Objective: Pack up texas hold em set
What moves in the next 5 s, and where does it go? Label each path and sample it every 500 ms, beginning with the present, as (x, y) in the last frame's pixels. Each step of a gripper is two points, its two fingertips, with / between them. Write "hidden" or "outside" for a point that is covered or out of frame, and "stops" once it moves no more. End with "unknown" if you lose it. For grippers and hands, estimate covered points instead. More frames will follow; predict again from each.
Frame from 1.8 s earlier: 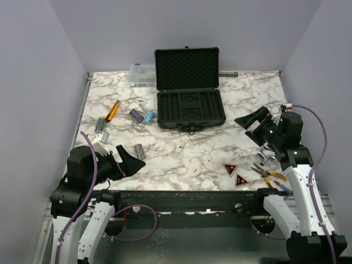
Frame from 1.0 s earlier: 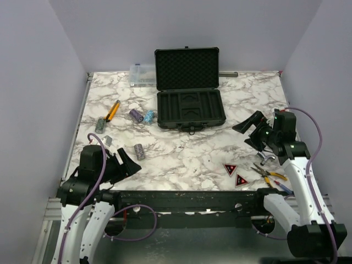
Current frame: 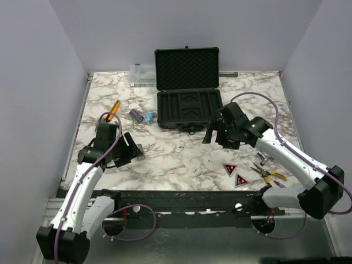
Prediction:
black poker case: (190, 89) (190, 89) (190, 89) (188, 88) (187, 87) (187, 89) (190, 96) (194, 102) (196, 106) stops
robot's left gripper: (132, 160)/(143, 154) (135, 153)/(144, 149) (135, 152)/(145, 149) (137, 149)/(147, 146) (141, 146)/(150, 143) (142, 145)/(150, 142) (142, 148)/(151, 145) (142, 149)/(151, 146) (139, 149)/(147, 146) (132, 149)/(144, 145) (134, 150)/(144, 146)
robot's right gripper: (204, 141)/(223, 146) (199, 134)/(218, 137) (183, 117)/(194, 119) (182, 113)/(192, 115) (181, 108)/(189, 110) (182, 110)/(190, 112) (188, 119)/(196, 122) (192, 126)/(200, 128) (196, 130)/(207, 132) (195, 123)/(211, 126) (199, 119)/(216, 122)

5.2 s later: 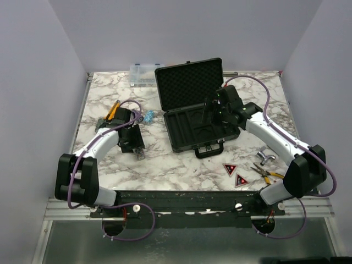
grey-brown poker chip stack: (140, 152) (140, 152) (140, 152) (140, 152) (139, 151) (142, 147) (147, 140) (154, 126) (161, 111) (168, 109) (171, 107)
robot's left gripper: (134, 150)/(144, 147) (135, 151)/(144, 148) (135, 151)/(144, 148) (135, 151)/(144, 148) (137, 150)/(143, 148) (139, 145)/(145, 143) (145, 137)/(150, 135) (152, 122)/(156, 120) (159, 108)/(162, 105) (166, 106)/(170, 103) (170, 103)/(172, 100)
robot's right gripper: (200, 122)/(218, 125) (201, 122)/(218, 126) (201, 122)/(218, 126) (201, 122)/(218, 126) (201, 123)/(219, 127) (200, 125)/(216, 128) (196, 120)/(211, 124) (186, 119)/(194, 122) (183, 113)/(189, 115) (183, 111)/(188, 113) (178, 110)/(180, 111)

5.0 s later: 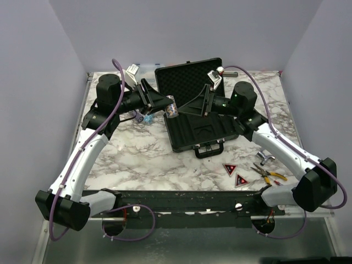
grey-brown poker chip stack: (171, 107) (171, 106) (171, 106) (171, 106) (172, 109) (177, 114) (183, 119) stops
robot's left gripper: (170, 103)/(172, 100) (170, 103)/(173, 100) (170, 103)/(173, 99) (170, 102)/(173, 99) (166, 107)/(173, 101) (147, 110)/(158, 104) (137, 123)/(151, 118) (132, 138)/(147, 135) (131, 145)/(146, 142) stops
robot's right gripper: (178, 110)/(181, 112) (172, 109)/(174, 110) (170, 110)/(171, 111) (169, 109)/(170, 110) (169, 112)/(170, 113) (171, 116)/(174, 116) (180, 123)/(186, 124) (180, 124)/(186, 124) (182, 124)/(188, 124) (181, 122)/(187, 121) (180, 122)/(188, 121)

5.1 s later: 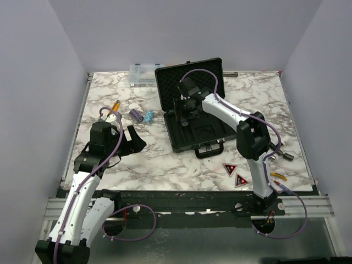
robot's left gripper: (130, 146)/(145, 143) (131, 146)/(146, 143) (131, 146)/(146, 143) (131, 146)/(146, 143) (123, 147)/(139, 142) (113, 134)/(132, 128) (111, 121)/(130, 113) (109, 114)/(128, 105) (118, 120)/(133, 109) (123, 115)/(136, 105) (127, 116)/(139, 106)
robot's right gripper: (177, 121)/(188, 120) (180, 120)/(191, 119) (188, 125)/(189, 125) (186, 127)/(186, 127) (184, 124)/(184, 124) (183, 124)/(185, 124) (181, 112)/(192, 112) (188, 114)/(204, 112) (193, 117)/(211, 117) stops

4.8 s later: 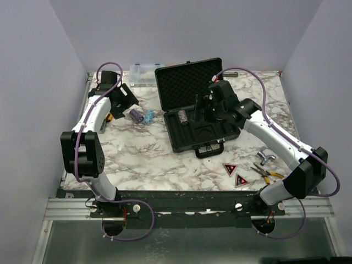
robot's left gripper: (125, 114)/(137, 104) (128, 117)/(139, 107) (127, 118)/(136, 109) (129, 113)/(135, 107) (131, 116)/(139, 109) (131, 116)/(138, 111) (134, 125)/(141, 121) (132, 116)/(141, 110) (129, 121)/(142, 114) (115, 128)/(129, 116) (112, 148)/(126, 136)
robot's right gripper: (192, 118)/(210, 119) (192, 119)/(209, 120) (192, 119)/(209, 120) (191, 119)/(209, 119) (190, 118)/(208, 118) (191, 119)/(209, 119) (191, 119)/(209, 118) (191, 119)/(209, 117) (182, 113)/(198, 111) (150, 106)/(163, 106) (137, 109)/(145, 110)

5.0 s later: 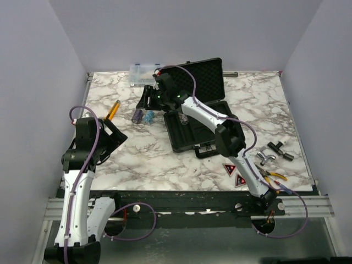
purple poker chip stack: (137, 116) (137, 116) (137, 116) hidden (151, 119) (151, 119) (151, 119) (152, 119) (154, 123) stops
light blue poker chip stack: (149, 117) (149, 117) (149, 117) hidden (159, 119) (159, 119) (159, 119) (159, 119) hidden (163, 118) (163, 118)
robot's left gripper: (112, 148)/(126, 136) (115, 154)/(130, 143) (112, 151)/(129, 141) (111, 151)/(127, 141) (113, 144)/(129, 134) (130, 115)/(144, 110) (141, 116)/(152, 114) (146, 120)/(155, 118) (153, 132)/(164, 130) (147, 139)/(161, 134) (144, 120)/(158, 113)
robot's right gripper: (136, 108)/(144, 110) (130, 103)/(135, 104) (130, 110)/(134, 110) (136, 125)/(140, 125) (138, 120)/(148, 118) (171, 116)/(186, 114) (196, 124)/(211, 126) (204, 127)/(219, 130) stops

